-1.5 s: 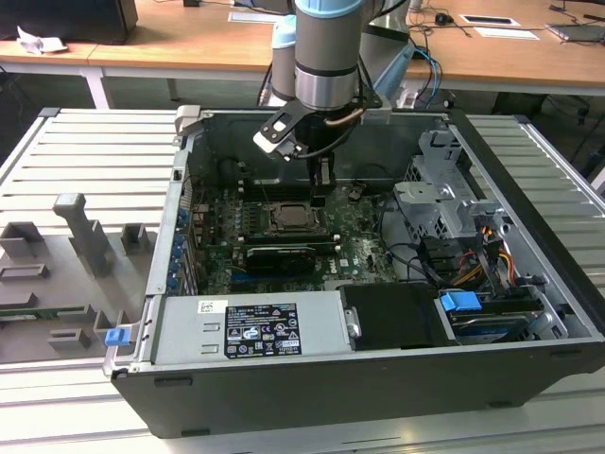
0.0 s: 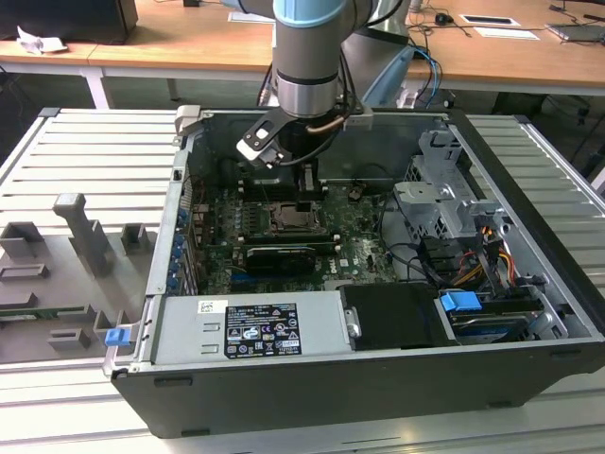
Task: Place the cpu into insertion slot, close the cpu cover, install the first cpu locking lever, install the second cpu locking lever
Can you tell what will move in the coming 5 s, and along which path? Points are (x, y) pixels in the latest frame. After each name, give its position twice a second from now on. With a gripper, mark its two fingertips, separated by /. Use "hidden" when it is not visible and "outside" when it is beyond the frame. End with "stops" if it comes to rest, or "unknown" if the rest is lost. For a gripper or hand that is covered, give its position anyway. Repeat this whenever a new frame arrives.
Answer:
gripper: (304, 214)/(304, 214) (299, 214)/(299, 214) (298, 209)/(298, 209) (299, 196)/(299, 196) (301, 179)/(301, 179) stops

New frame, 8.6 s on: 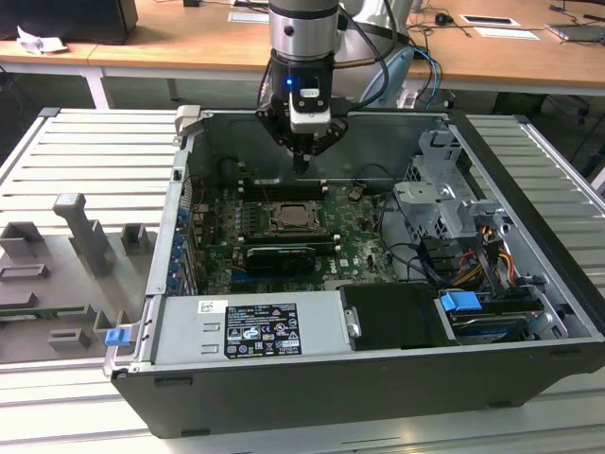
gripper: (300, 175)/(300, 175) (300, 175)/(300, 175) (299, 174)/(299, 174) (299, 174)/(299, 174) (299, 174)/(298, 174) (298, 173)/(298, 174) (297, 173)/(297, 173) (293, 175)/(293, 175) (292, 180)/(292, 180) stops

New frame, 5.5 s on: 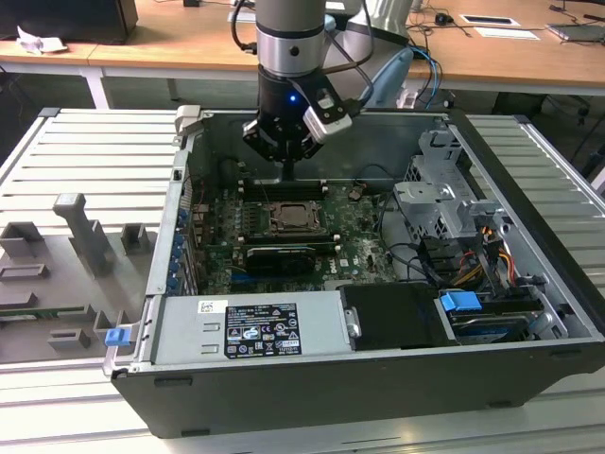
gripper: (288, 183)/(288, 183) (286, 183)/(286, 183) (281, 184)/(280, 184) (277, 187)/(277, 187) (274, 187)/(274, 187) (272, 187)/(272, 187) (268, 188)/(267, 188) (264, 188)/(263, 188) (257, 189)/(257, 189) (249, 189)/(248, 189) (248, 186)/(248, 186)

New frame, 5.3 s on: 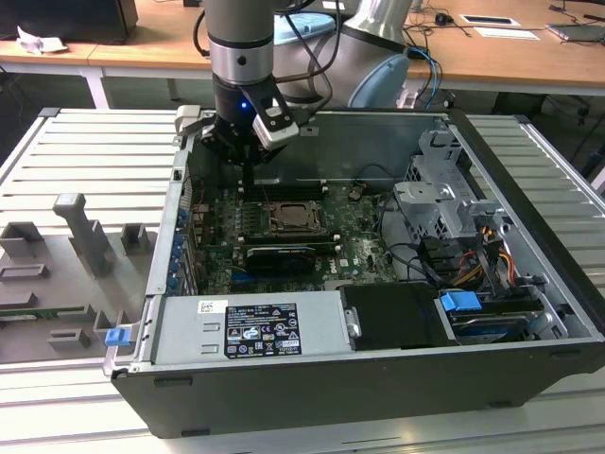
metal cpu locking lever: (265, 193) (265, 193) (265, 193) (267, 193) (268, 192) (270, 192) (281, 193) (288, 194) stops
gripper: (248, 186)/(248, 186) (249, 186)/(248, 186) (252, 186)/(251, 186) (255, 186)/(255, 186) (257, 186)/(257, 186) (264, 186)/(264, 186) (270, 187)/(269, 187) (275, 188)/(274, 188) stops

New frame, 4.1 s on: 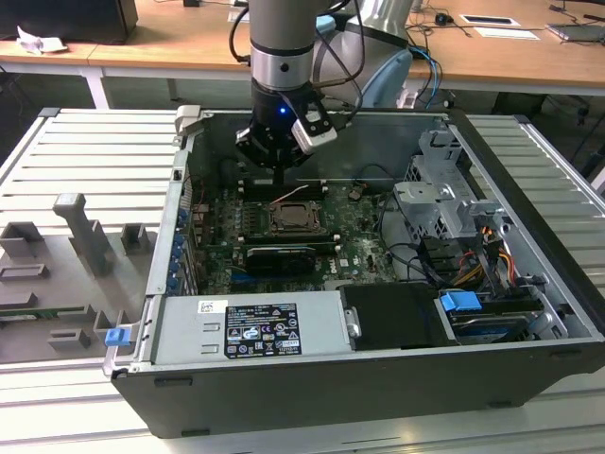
gripper: (278, 188)/(278, 188) (278, 189)/(278, 189) (278, 186)/(278, 186) (281, 189)/(281, 189) (281, 191)/(281, 191) (282, 192)/(282, 192) (285, 193)/(285, 193) (287, 192)/(287, 192) (292, 193)/(292, 193) (296, 196)/(296, 196) (299, 198)/(299, 198)

